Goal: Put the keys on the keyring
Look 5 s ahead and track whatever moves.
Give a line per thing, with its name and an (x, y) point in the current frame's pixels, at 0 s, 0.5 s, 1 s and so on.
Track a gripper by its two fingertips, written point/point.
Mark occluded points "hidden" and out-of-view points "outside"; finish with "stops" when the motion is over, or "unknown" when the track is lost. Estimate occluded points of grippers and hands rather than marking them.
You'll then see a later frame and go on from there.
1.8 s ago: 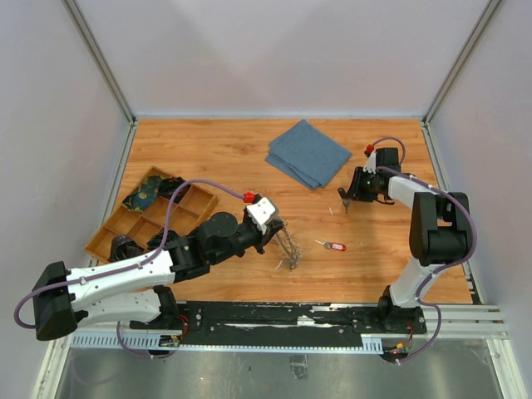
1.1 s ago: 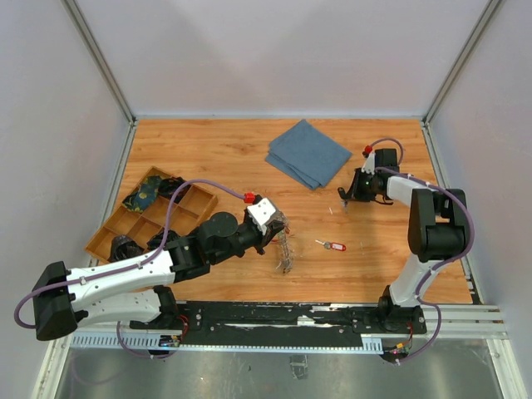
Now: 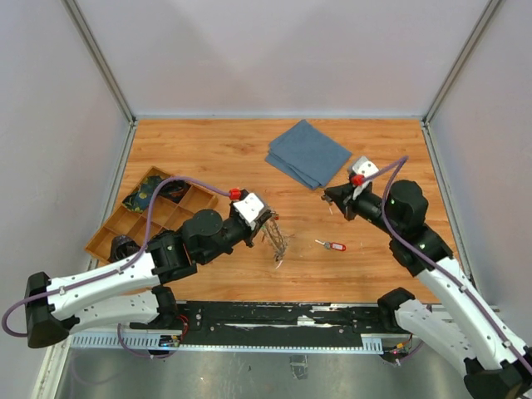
large metal keyring with clips: (275, 238) (270, 225) (282, 241) (273, 230) (277, 241) (272, 231) (270, 226) (273, 233) stops
black-headed key: (325, 199) (308, 212) (303, 228) (290, 238) (284, 224) (283, 224) (280, 222) (279, 221) stops
robot's left gripper: (271, 213)/(271, 213) (270, 207)/(270, 207) (281, 222)/(281, 222) (275, 222)/(275, 222) (273, 220)/(273, 220) stops
robot's right gripper: (325, 190)/(326, 189) (309, 208)/(310, 207) (303, 222)/(304, 222) (291, 233)/(291, 232) (285, 220)/(286, 219) (284, 219)/(284, 218) (280, 218)/(280, 217) (279, 216)/(279, 215) (278, 214)/(279, 213) (278, 211)/(278, 211) (278, 209)/(279, 209)

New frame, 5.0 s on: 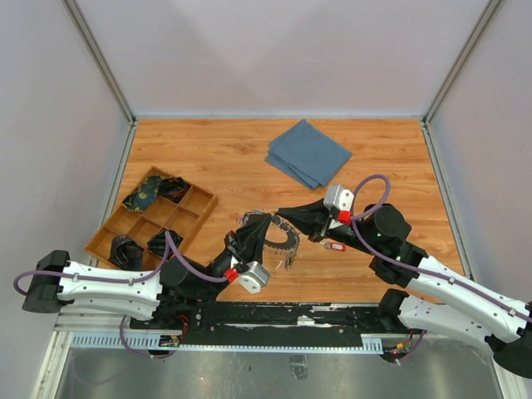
large metal keyring with clips: (269, 234) (265, 227) (277, 235) (260, 247) (265, 248) (269, 249) (272, 259) (271, 254) (278, 264) (303, 248) (302, 262)
black-headed key: (277, 218) (276, 219) (274, 228) (264, 236) (269, 238) (273, 242) (274, 246) (273, 247) (279, 247) (302, 236) (301, 249)
robot's left gripper: (273, 217)/(273, 217) (273, 216)/(273, 216) (269, 218)/(269, 218) (255, 224)/(255, 224) (262, 228)/(262, 228) (268, 237)/(268, 237) (269, 238)/(269, 238) (272, 241)/(272, 241) (269, 234)/(273, 245) (281, 228)/(289, 249) (294, 238)/(299, 254)
robot's right gripper: (278, 209)/(279, 209) (277, 211)/(278, 209) (303, 219)/(307, 209) (299, 224)/(302, 211) (279, 226)/(281, 215) (275, 234)/(276, 224) (274, 242)/(274, 235) (274, 242)/(274, 240) (281, 240)/(281, 239) (304, 239)/(304, 238) (305, 253)/(305, 252)

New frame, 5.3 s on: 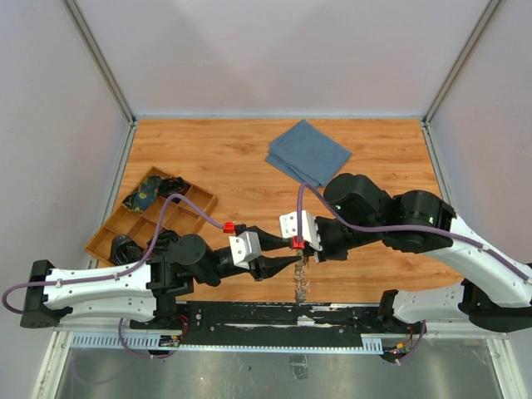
large metal keyring with clips: (301, 270) (301, 268) (298, 264) (290, 258) (282, 249) (274, 235) (270, 231) (272, 237) (273, 233) stops
black-headed key: (301, 256) (301, 256) (299, 253) (292, 247) (284, 239) (277, 228) (274, 220) (275, 222) stops
robot's left gripper: (298, 243)/(301, 256) (301, 250)/(303, 256) (301, 249)/(301, 249) (292, 243)/(292, 243) (279, 232)/(279, 232) (272, 218)/(272, 218) (268, 213)/(268, 213) (270, 214)/(270, 214) stops
robot's right gripper: (304, 255)/(304, 254) (303, 254)/(303, 253) (302, 253)/(302, 250) (296, 231)/(299, 214) (286, 220)/(296, 208) (300, 200)/(311, 195) (293, 211)/(301, 206) (284, 208)/(290, 204) (275, 218)/(280, 214) stops

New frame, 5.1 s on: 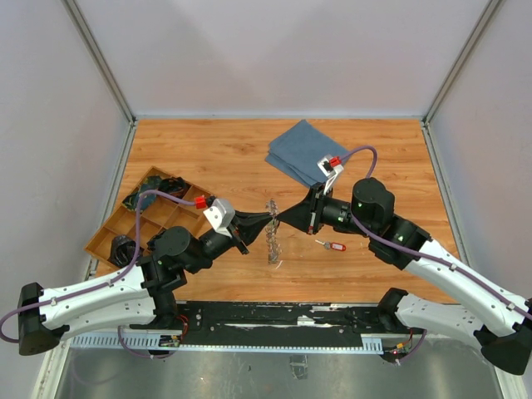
large metal keyring with clips: (273, 232) (275, 238) (276, 241) (277, 245) (280, 252) (283, 255) (284, 256) (284, 258) (281, 254) (297, 254) (301, 258)
black-headed key: (275, 224) (277, 225) (277, 227) (279, 230) (283, 239) (284, 243) (285, 246) (285, 248) (285, 246) (298, 242) (301, 246)
robot's left gripper: (272, 215)/(272, 215) (272, 216)/(272, 216) (273, 217)/(273, 217) (275, 223)/(275, 223) (280, 233)/(280, 233) (282, 238)/(282, 238) (283, 240)/(283, 240) (283, 240)/(283, 240) (281, 238)/(281, 238) (280, 225)/(285, 241) (288, 231)/(292, 251)
robot's right gripper: (278, 215)/(279, 215) (280, 217)/(281, 217) (279, 218)/(281, 217) (292, 214)/(297, 203) (289, 234)/(290, 219) (288, 240)/(288, 229) (287, 244)/(287, 235) (286, 244)/(285, 239) (285, 238)/(285, 238) (299, 241)/(299, 241) (307, 245)/(307, 244)

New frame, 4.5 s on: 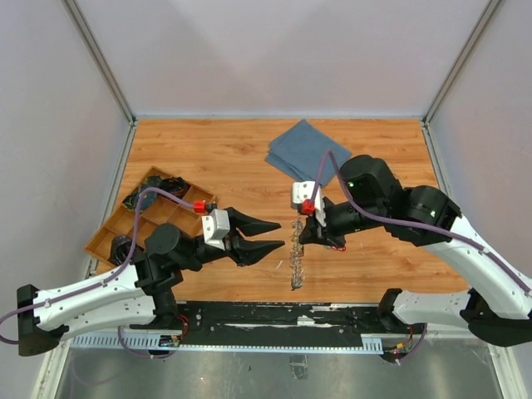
large metal keyring with clips: (297, 254) (301, 258) (301, 262) (297, 263) (292, 258) (287, 248) (285, 245) stops
black-headed key: (298, 242) (301, 246) (302, 249) (300, 251) (295, 247) (289, 239) (287, 236) (287, 235) (286, 235) (285, 237) (283, 239)
robot's left gripper: (280, 226)/(284, 241) (288, 231)/(292, 251) (296, 238)/(298, 253) (300, 248)/(300, 249) (296, 244)/(296, 244) (286, 231)/(286, 231) (284, 228)/(284, 228) stops
robot's right gripper: (299, 241)/(299, 240) (307, 245)/(307, 244) (303, 250)/(303, 249) (302, 249)/(302, 248) (296, 242)/(298, 229) (293, 226)/(302, 221) (292, 221)/(298, 219) (289, 223)/(290, 223) (287, 224)/(288, 224) (288, 226)/(288, 226) (286, 231)/(289, 231)

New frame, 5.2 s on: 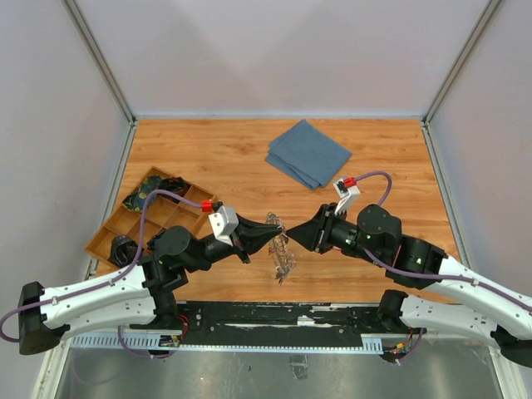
large metal keyring with clips: (281, 247) (283, 255) (285, 264) (286, 265) (283, 264) (289, 264) (295, 264) (301, 263) (297, 261) (292, 258) (287, 251)
black-headed key: (284, 239) (287, 249) (289, 260) (290, 263) (287, 262) (293, 259) (299, 257) (303, 255) (300, 252) (297, 249) (291, 242)
robot's left gripper: (281, 228)/(281, 228) (283, 236)/(283, 236) (285, 248)/(285, 248) (287, 251)/(287, 251) (287, 251)/(287, 251) (285, 239)/(286, 252) (294, 236)/(297, 251) (299, 237)/(301, 248) (300, 241)/(301, 245) (297, 241)/(297, 241) (287, 233)/(287, 233)
robot's right gripper: (288, 231)/(291, 229) (293, 236)/(296, 225) (292, 254)/(293, 241) (288, 256)/(288, 248) (286, 253)/(286, 252) (298, 246)/(298, 245) (307, 246)/(307, 245) (306, 248)/(306, 247) (303, 246)/(303, 245) (299, 242)/(301, 232) (299, 225)/(307, 219)

